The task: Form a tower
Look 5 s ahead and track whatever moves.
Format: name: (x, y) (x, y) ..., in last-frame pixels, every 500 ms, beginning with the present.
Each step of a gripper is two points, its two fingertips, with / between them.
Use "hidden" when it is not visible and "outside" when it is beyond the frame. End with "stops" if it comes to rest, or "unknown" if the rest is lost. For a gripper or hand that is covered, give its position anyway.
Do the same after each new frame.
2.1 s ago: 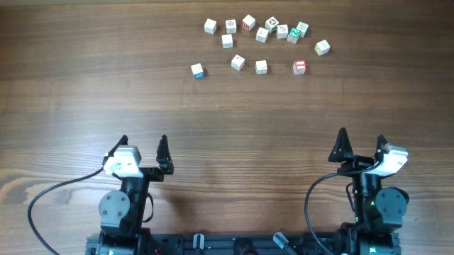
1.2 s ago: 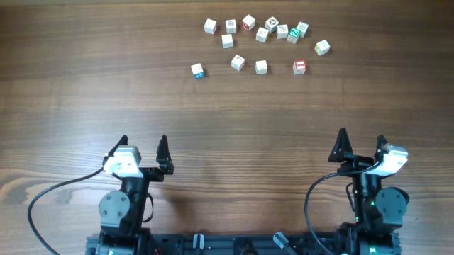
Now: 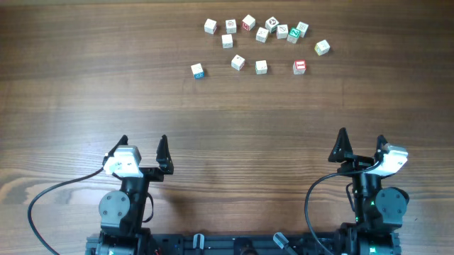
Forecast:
left gripper: (125, 135)/(165, 135) (125, 135)/(165, 135) (125, 135)/(165, 135) (125, 135)/(165, 135) (125, 135)/(165, 135) (125, 135)/(165, 135) (125, 135)/(165, 135) (134, 126)/(173, 129) (154, 84)/(192, 91) (175, 41)/(211, 52) (217, 46)/(243, 54)

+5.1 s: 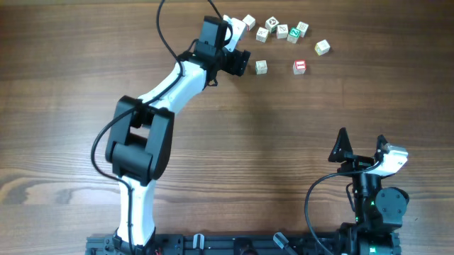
left gripper: (226, 47)/(249, 54) (229, 57)/(244, 62) (231, 71)/(242, 73) (232, 89)/(243, 90) (230, 101)/(249, 101) (219, 96)/(252, 97) (198, 89)/(236, 89) (150, 88)/(185, 97) (89, 104)/(118, 120) (71, 130)/(99, 134) (71, 130)/(99, 134)
right gripper: (343, 128)/(381, 135) (343, 128)/(381, 135) (343, 128)/(381, 135) (343, 128)/(381, 135) (343, 128)/(381, 135) (343, 128)/(381, 135) (343, 128)/(381, 135) (343, 128)/(381, 135) (334, 126)/(370, 137) (305, 104)/(339, 115) (265, 55)/(301, 55)

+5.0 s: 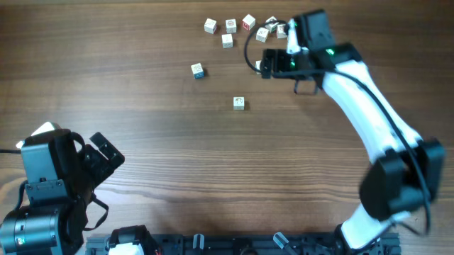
white wooden block: (261, 67) (261, 67) hidden hidden hidden (240, 99) stops
right gripper: (265, 55)/(301, 55) (254, 65)/(268, 65) (238, 78)/(251, 78) (228, 88)/(240, 88) (225, 93)/(244, 93) (242, 66)/(274, 68) (275, 37)/(308, 39) (282, 59)/(306, 61) (273, 40)/(286, 41) outside (253, 57)/(264, 57)

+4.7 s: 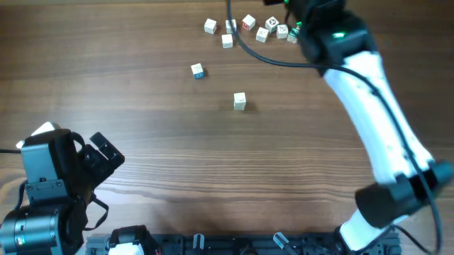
right gripper: outside (253, 57)/(264, 57) (256, 59)/(267, 56) (260, 61)/(269, 54) (264, 62)/(271, 52) (259, 62)/(263, 49) (242, 78)/(251, 71) (234, 90)/(246, 89) (235, 95)/(247, 94) stops

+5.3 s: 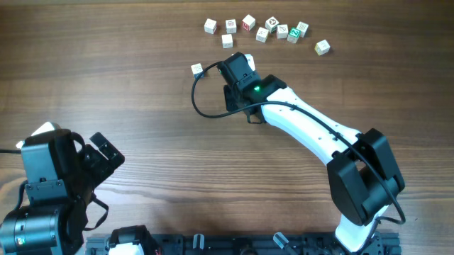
right gripper: (233, 97)/(245, 95) (225, 96)/(252, 94) (224, 86)/(257, 84) (228, 90)/(252, 89) (233, 97)/(245, 97) (231, 95)/(244, 95) (231, 86)/(243, 86) (228, 86)/(240, 89) (231, 94)/(243, 96) (220, 92)/(256, 101) (216, 86)/(260, 95)

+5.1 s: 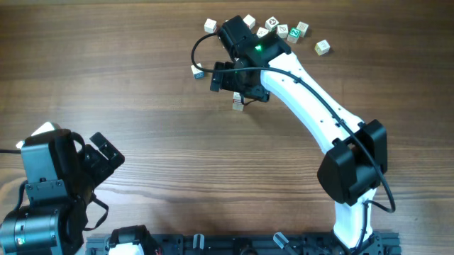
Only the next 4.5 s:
right gripper: (216, 84)/(261, 94) (223, 87)/(261, 94) (228, 90)/(256, 95) (229, 93)/(247, 96) (230, 91)/(244, 94) (229, 87)/(243, 90) (229, 87)/(243, 89) (228, 89)/(241, 91) (228, 89)/(242, 92) (230, 93)/(243, 95)

